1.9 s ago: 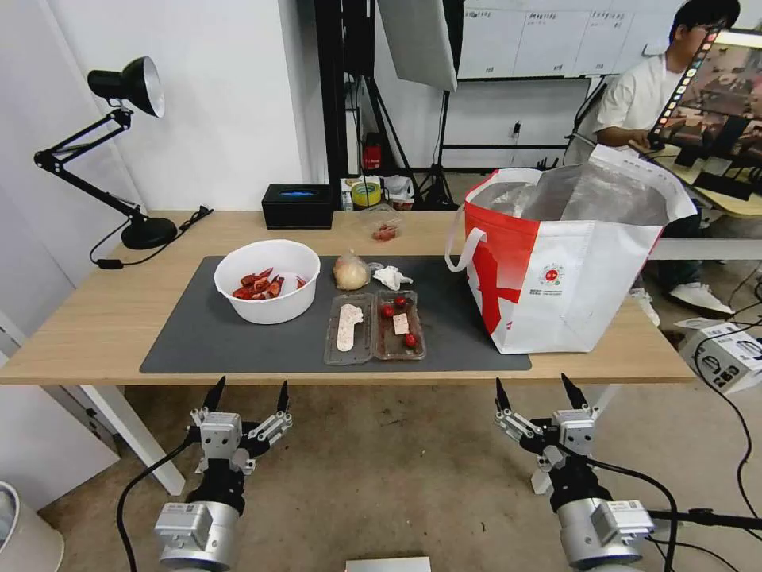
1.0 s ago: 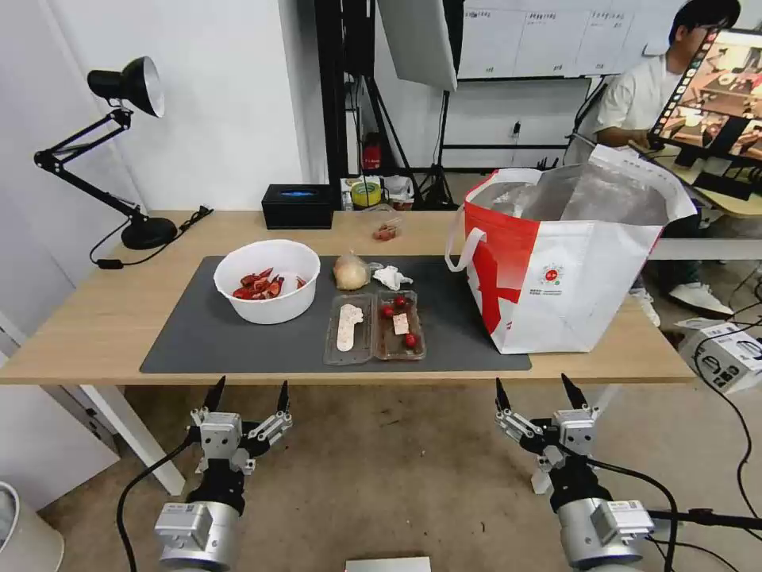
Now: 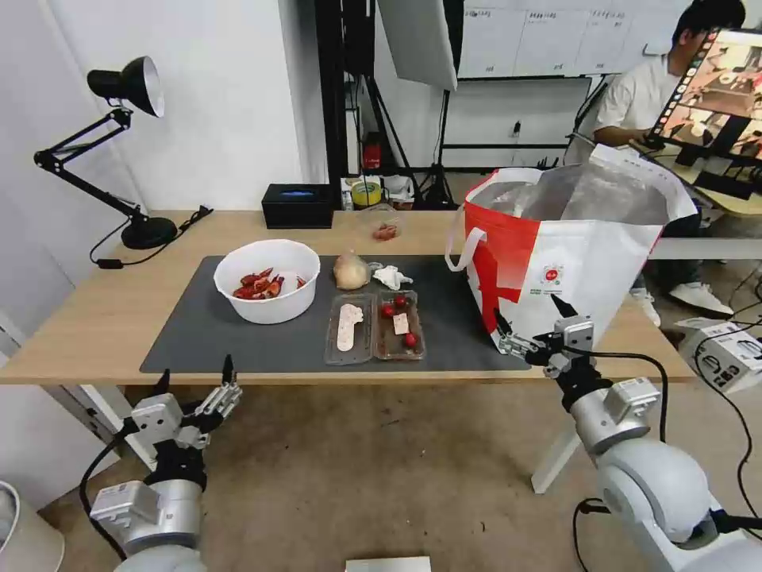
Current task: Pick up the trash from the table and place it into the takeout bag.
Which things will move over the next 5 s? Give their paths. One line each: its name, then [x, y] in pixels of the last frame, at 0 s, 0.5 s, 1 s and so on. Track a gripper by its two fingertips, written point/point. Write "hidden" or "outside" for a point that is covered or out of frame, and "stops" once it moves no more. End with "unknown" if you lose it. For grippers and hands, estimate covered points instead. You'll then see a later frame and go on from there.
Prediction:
robot's left gripper: [168, 374]/[230, 357] [252, 365]/[286, 330] [315, 368]/[337, 330] [349, 379]/[372, 341] [355, 372]/[378, 335] [341, 361]/[367, 327] [342, 360]/[373, 333] [355, 365]/[386, 337] stops
robot's right gripper: [552, 299]/[496, 312] [546, 307]/[490, 319] [549, 314]/[494, 325] [555, 320]/[499, 330] [559, 322]/[502, 332] [556, 321]/[500, 330] [552, 322]/[497, 332] [555, 325]/[500, 334] stops

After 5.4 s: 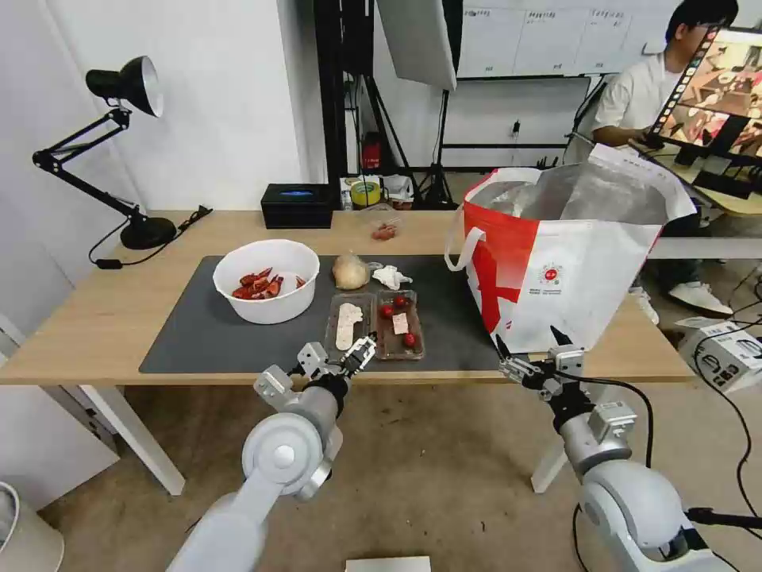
clear plastic clamshell box with tomatoes: [375, 326] [375, 323] [383, 319] [391, 318] [398, 321] stops
robot's left gripper: [347, 366]/[376, 334] [345, 350]/[372, 317] [347, 323]/[377, 295] [360, 309]/[394, 284] [378, 316]/[415, 300] [371, 303]/[413, 309] [393, 303]/[414, 321] [402, 325]/[403, 326] [400, 333]/[400, 333] stops
robot's right gripper: [552, 330]/[498, 338] [548, 332]/[495, 340] [549, 332]/[495, 340] [552, 333]/[499, 340] [555, 334]/[502, 340] [556, 335]/[503, 341] [553, 333]/[500, 339] [533, 319]/[483, 321] [479, 319]/[442, 310] [450, 301]/[415, 285] [431, 313]/[397, 296]

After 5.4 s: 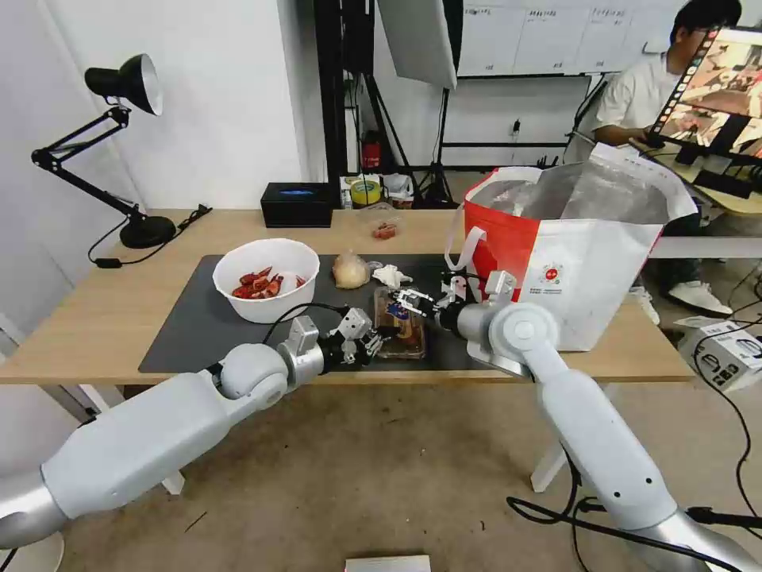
clear plastic clamshell box with tomatoes: [399, 323] [399, 323] [399, 323] [398, 321] [396, 311] [396, 284] [426, 194] [511, 142] [521, 166] [532, 190] [538, 205]
robot's left gripper: [399, 330]/[399, 330] [399, 328]/[399, 328] [400, 328]/[400, 328] [402, 330]/[402, 330] [397, 327]/[397, 327] [355, 325]/[355, 325] [310, 333]/[328, 348] [304, 339]/[341, 368] [303, 341]/[341, 371] [309, 346]/[347, 378] [305, 345]/[343, 377]
robot's right gripper: [425, 314]/[391, 296] [415, 314]/[380, 297] [413, 319]/[378, 304] [410, 319]/[390, 310] [399, 311]/[399, 311] [402, 279]/[402, 279] [437, 161]/[437, 161] [545, 121]/[545, 120] [587, 153]/[587, 153] [578, 175]/[578, 175] [572, 183]/[555, 168]

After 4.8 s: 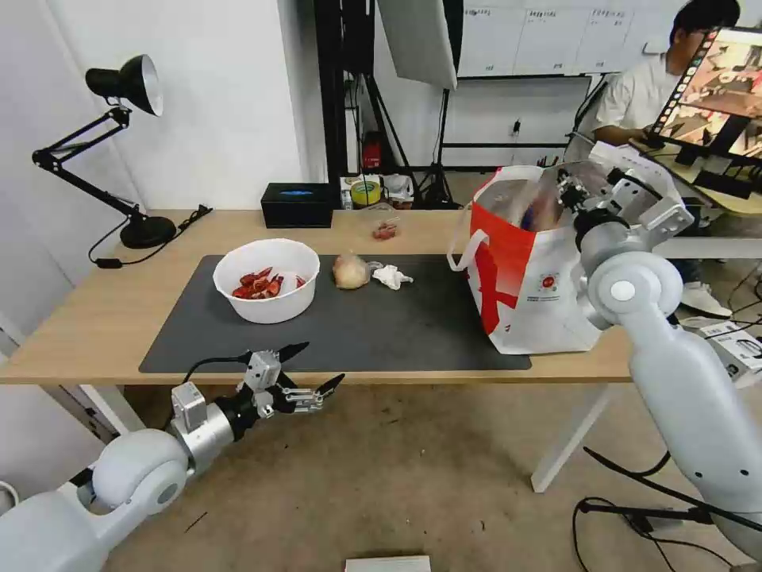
robot's left gripper: [306, 345]/[344, 378] [303, 342]/[340, 374] [293, 341]/[331, 373] [277, 343]/[317, 374] [238, 359]/[286, 376] [225, 383]/[274, 396] [225, 391]/[274, 407] [224, 385]/[273, 401] [230, 390]/[278, 405] stops
robot's right gripper: [570, 181]/[562, 174] [568, 182]/[538, 159] [494, 203]/[445, 216] [473, 309]/[425, 334] [500, 360]/[449, 377] [505, 378]/[454, 392] [491, 353]/[440, 368] [444, 305]/[396, 319] [425, 279]/[382, 285] [418, 275]/[377, 279] [410, 270]/[370, 275]

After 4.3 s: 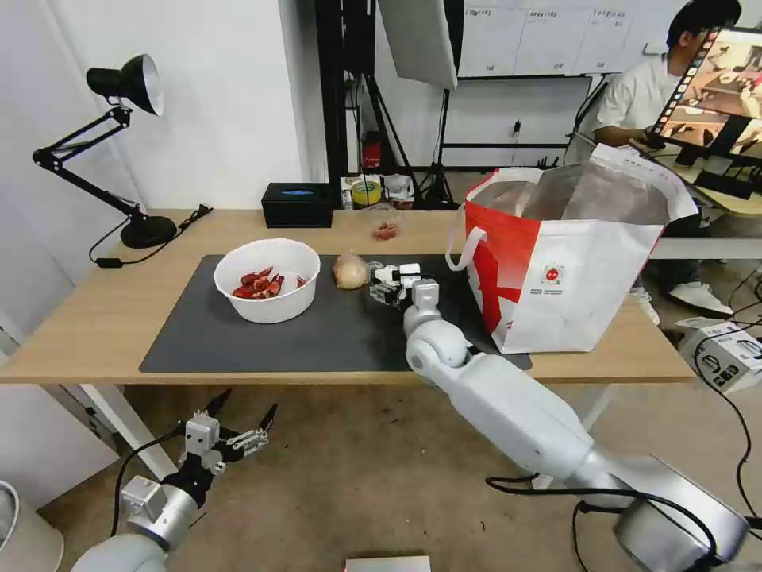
crumpled white tissue: [392, 278] [392, 278] [391, 277] [391, 276] [391, 274] [396, 251] [460, 176] [532, 162] hidden hidden hidden
robot's right gripper: [417, 274]/[375, 278] [414, 273]/[374, 277] [407, 267]/[368, 273] [406, 270]/[372, 275] [395, 274]/[383, 276] [391, 270]/[391, 270] [442, 187]/[442, 187] [540, 157]/[540, 157] [559, 184]/[547, 182] [571, 188]/[531, 181] [519, 161]/[464, 163]

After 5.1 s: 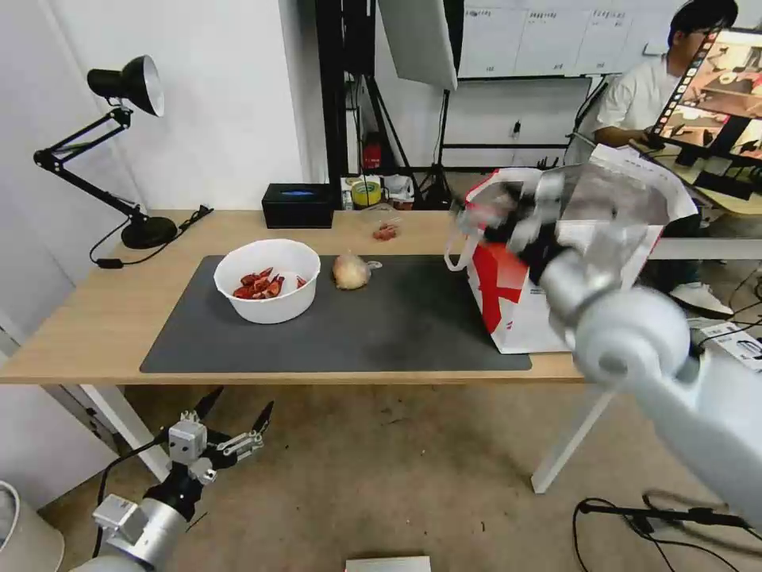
plastic-wrapped onion: [351, 272] [351, 272] [351, 272] [351, 272] [351, 272] [351, 272] [351, 271] [350, 270] [351, 269] [353, 266] [360, 259]
robot's left gripper: [221, 390]/[273, 405] [225, 392]/[276, 406] [226, 396]/[277, 410] [227, 400]/[278, 414] [226, 400]/[277, 414] [216, 396]/[268, 409] [214, 402]/[265, 416] stops
robot's right gripper: [502, 185]/[447, 194] [490, 285]/[442, 302] [503, 363]/[457, 377] [502, 375]/[456, 387] [467, 341]/[421, 355] [415, 286]/[373, 301] [376, 250]/[338, 263] [367, 247]/[331, 260] [368, 261]/[333, 274] [365, 269]/[339, 279] [363, 263]/[355, 267]

